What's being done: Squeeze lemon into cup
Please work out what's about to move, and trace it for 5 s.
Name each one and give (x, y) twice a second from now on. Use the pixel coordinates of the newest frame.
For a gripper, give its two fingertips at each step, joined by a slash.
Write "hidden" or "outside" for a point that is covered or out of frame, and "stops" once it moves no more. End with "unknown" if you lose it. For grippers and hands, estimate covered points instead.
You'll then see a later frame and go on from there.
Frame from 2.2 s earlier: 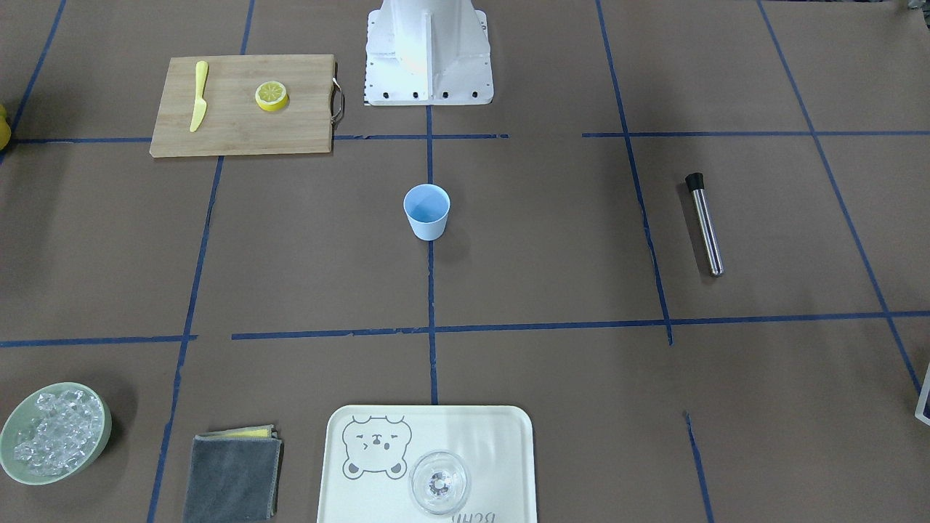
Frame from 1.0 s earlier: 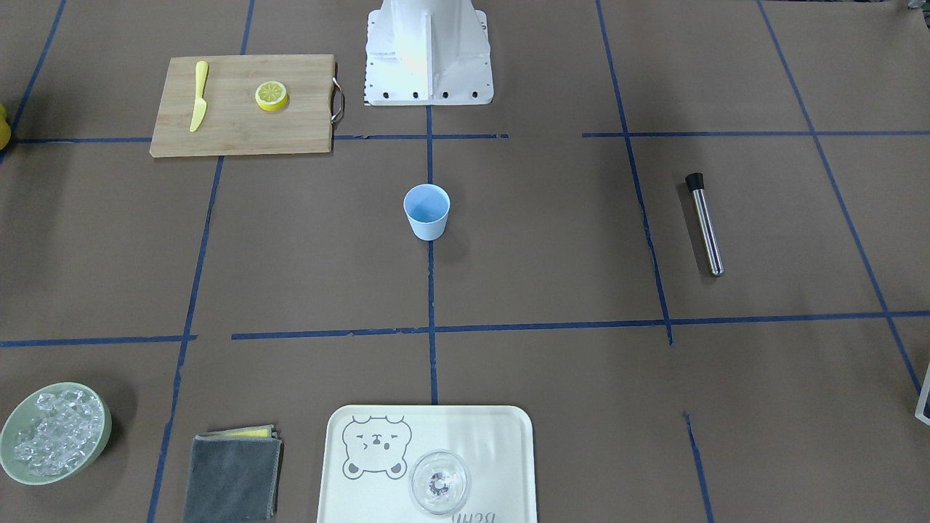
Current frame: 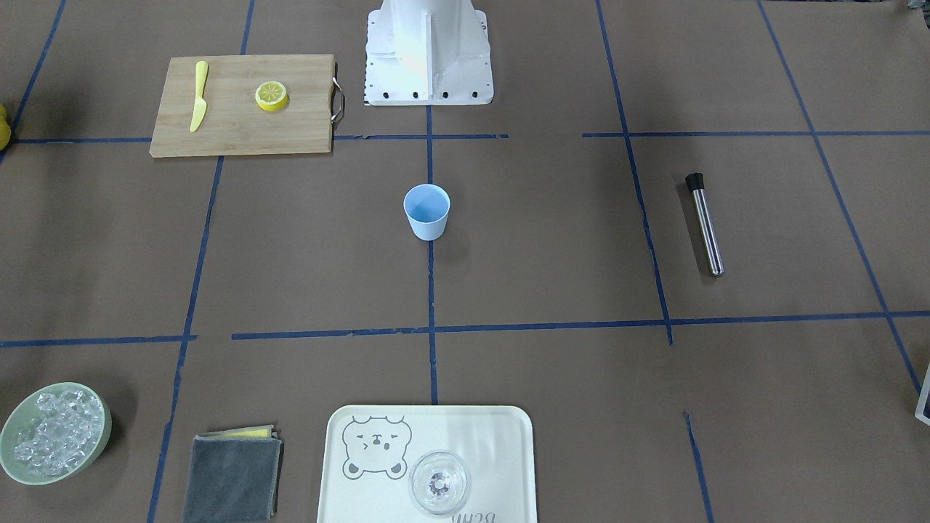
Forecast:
robot's right gripper: outside (106, 144)/(57, 158) (205, 114)/(158, 125) (258, 95)/(213, 100) (293, 86)/(249, 86) (293, 93)/(249, 91) (286, 98)/(244, 95) (286, 99)/(246, 96) (285, 99)/(248, 96) stops

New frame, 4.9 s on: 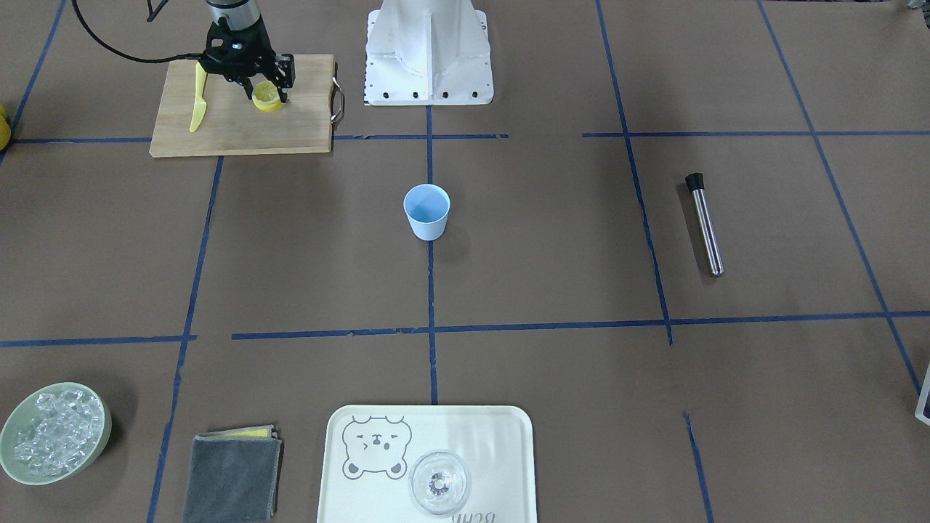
lemon slice: (267, 93) (265, 92) (263, 90) (260, 82) (283, 91) (321, 110) (358, 129) (385, 149) (405, 171) (423, 191) (423, 195)
robot's right gripper: (282, 101)/(253, 98) (282, 99)/(254, 96) (274, 99)/(258, 97) (266, 93)/(257, 92) (267, 92)/(259, 91) (295, 97)/(287, 97) (362, 128)/(354, 127) (421, 174)/(411, 172) (441, 197)/(427, 195) (437, 201)/(417, 197) (437, 201)/(412, 195)

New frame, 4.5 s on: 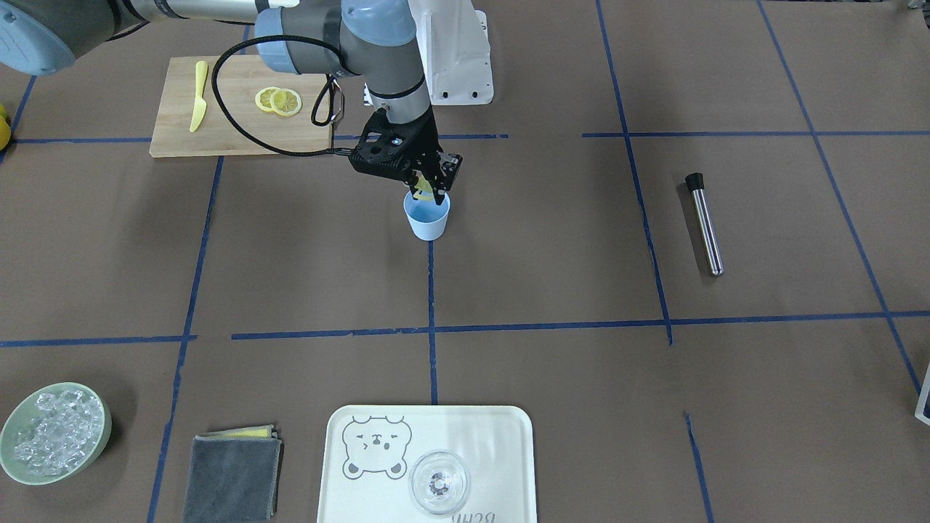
lemon slice: (423, 190) (423, 195) (423, 199) (425, 205) (428, 211) stops
robot's left gripper: outside outside outside outside outside (899, 167)/(850, 154) (811, 211)/(766, 207) (747, 235)/(706, 235) (727, 247)/(689, 247) (723, 248)/(692, 248) (714, 249)/(700, 249)
robot's right gripper: (438, 201)/(418, 197) (436, 201)/(413, 195) (437, 201)/(408, 195) (439, 200)/(402, 192) (390, 167)/(343, 158) (285, 163)/(235, 156) (214, 176)/(159, 172) (196, 181)/(140, 177) (192, 186)/(138, 184) (198, 184)/(145, 183) (199, 184)/(146, 184)

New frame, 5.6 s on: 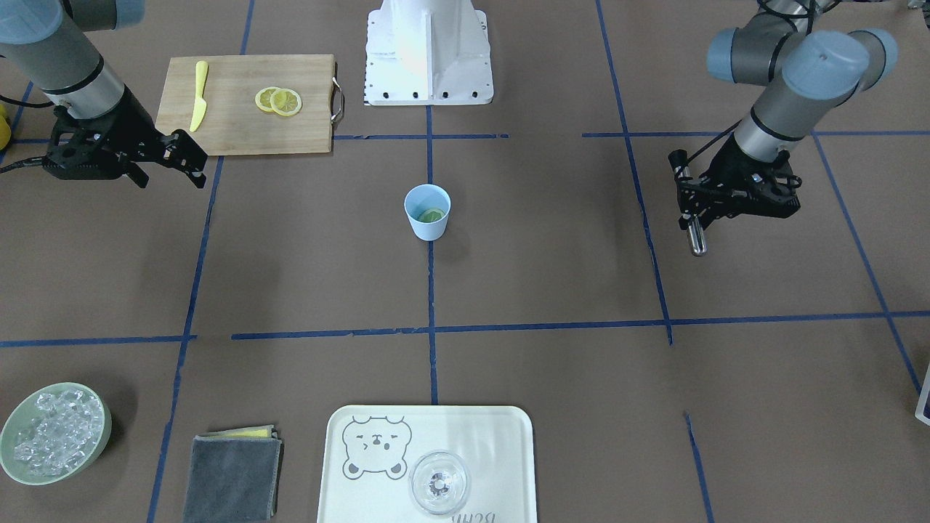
steel muddler with black tip: (689, 203) (616, 179) (543, 154) (471, 129) (454, 158) (442, 190) (433, 206) (430, 203) (427, 199) (421, 188) (414, 173)
robot's left gripper: (697, 230)/(682, 228) (671, 192)/(653, 187) (563, 174)/(544, 165) (465, 148)/(447, 133) (434, 176)/(416, 163) (441, 212)/(423, 202) (437, 215)/(420, 206) (438, 223)/(421, 214) (432, 206)/(415, 199) (425, 197)/(408, 190) (419, 189)/(402, 182)
robot's right gripper: (201, 184)/(148, 184) (200, 183)/(147, 184) (194, 185)/(140, 185) (184, 188)/(130, 187) stops

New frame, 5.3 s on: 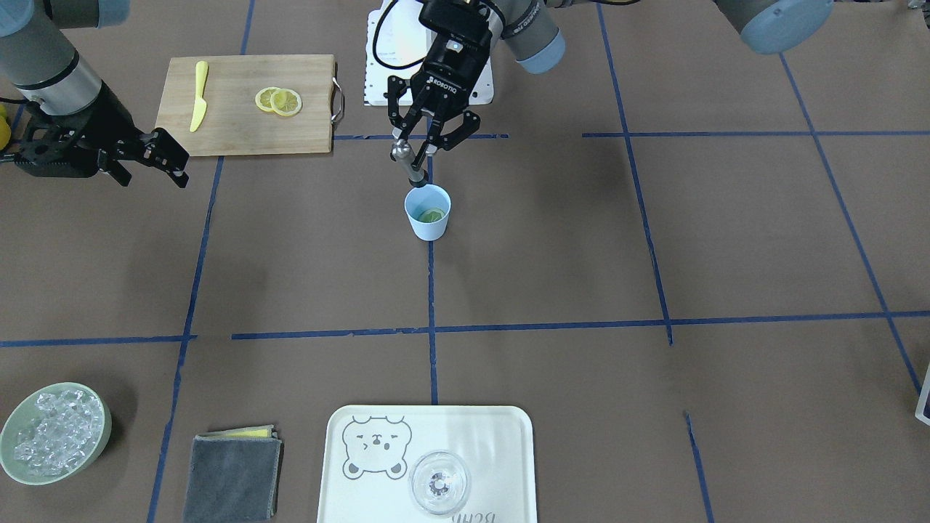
steel muddler with black tip: (410, 164) (424, 163) (526, 173) (639, 185) (714, 196) (726, 206) (730, 212) (726, 213) (721, 213) stops
robot's left gripper: (411, 168)/(393, 159) (415, 167)/(397, 157) (502, 195)/(485, 184) (655, 214)/(639, 205) (729, 224)/(713, 220) (740, 237)/(725, 237) (743, 239)/(728, 239) (740, 240)/(726, 241) (729, 240)/(715, 239) (729, 240)/(714, 240) (742, 238)/(704, 238)
robot's right gripper: (184, 183)/(131, 182) (183, 184)/(130, 182) (182, 186)/(129, 184) (182, 187)/(129, 184) (181, 186)/(128, 184) (172, 185)/(119, 183) (97, 187)/(40, 184) (69, 185)/(11, 184) stops

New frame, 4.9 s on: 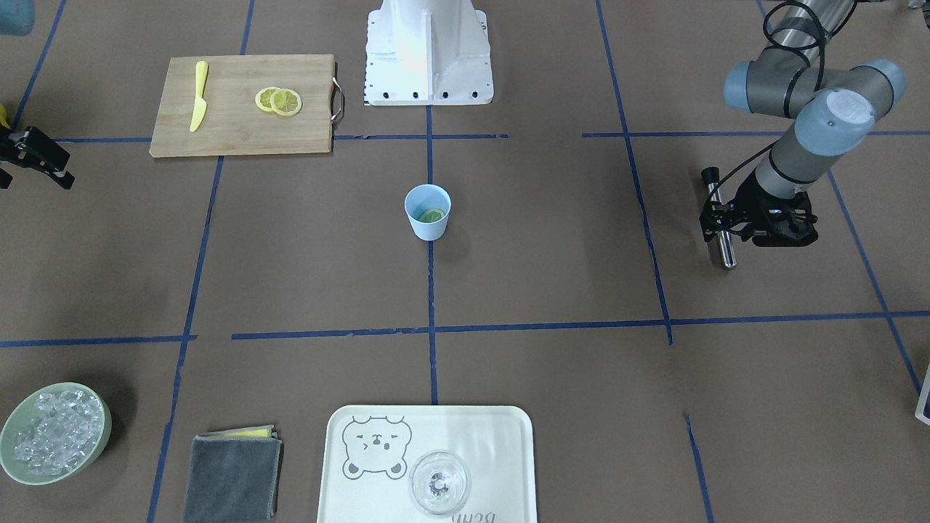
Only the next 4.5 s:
robot's left gripper: (736, 239)/(708, 239) (764, 235)/(715, 230) outside/(882, 194) outside outside outside outside outside outside outside
robot's right gripper: (69, 184)/(11, 184) (56, 183)/outside outside outside outside outside outside stops

